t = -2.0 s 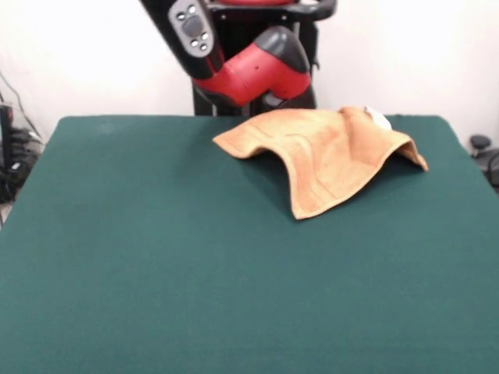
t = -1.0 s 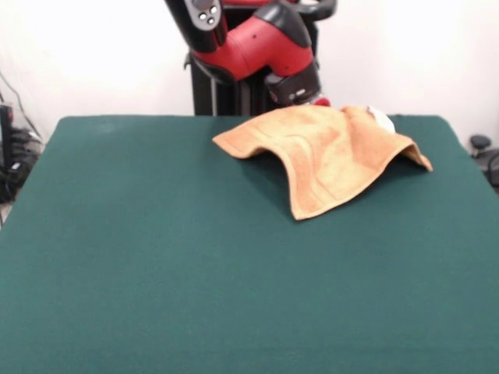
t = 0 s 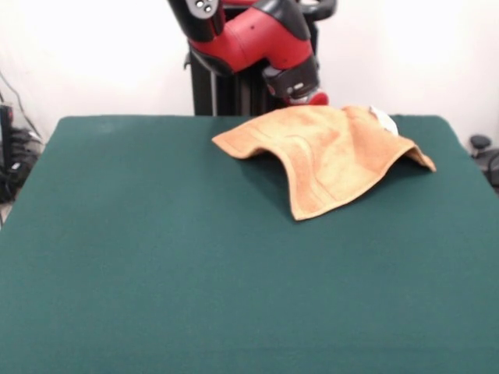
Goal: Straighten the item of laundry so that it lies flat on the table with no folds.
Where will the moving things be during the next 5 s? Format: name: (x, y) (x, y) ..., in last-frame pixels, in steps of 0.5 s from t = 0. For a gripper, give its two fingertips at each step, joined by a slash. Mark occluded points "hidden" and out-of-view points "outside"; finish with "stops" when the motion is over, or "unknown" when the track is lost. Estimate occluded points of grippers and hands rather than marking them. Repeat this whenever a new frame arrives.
gripper: (312, 127)/(323, 134) (312, 127)/(322, 134) (317, 130)/(317, 130) (308, 124)/(308, 124) (299, 115)/(299, 115) (291, 110)/(291, 110) (279, 92)/(279, 92) (283, 73)/(283, 73) (303, 45)/(303, 45) (289, 53)/(289, 53) (300, 55)/(300, 55)

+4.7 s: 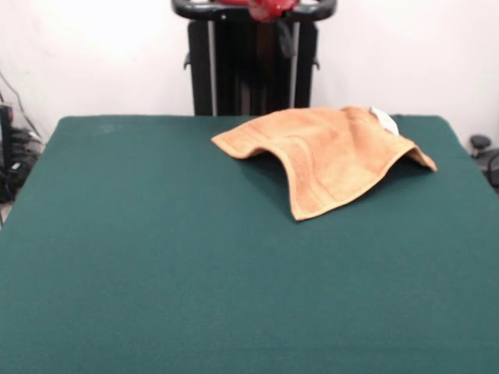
gripper: (290, 54)/(290, 54) (305, 58)/(305, 58) (302, 78)/(302, 78) (304, 83)/(304, 83) (301, 83)/(301, 83) (303, 80)/(303, 80) (311, 94)/(311, 94) (312, 102)/(312, 102) (327, 82)/(327, 82) (325, 86)/(325, 86) (337, 113)/(337, 113)

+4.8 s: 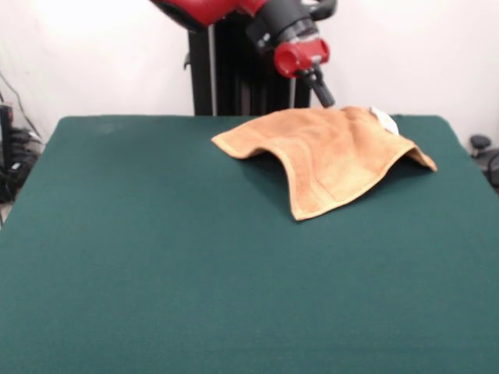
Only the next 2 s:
gripper: (332, 103)/(332, 103) (330, 118)/(330, 118) (299, 122)/(299, 122) (290, 128)/(290, 128) (305, 130)/(305, 130)

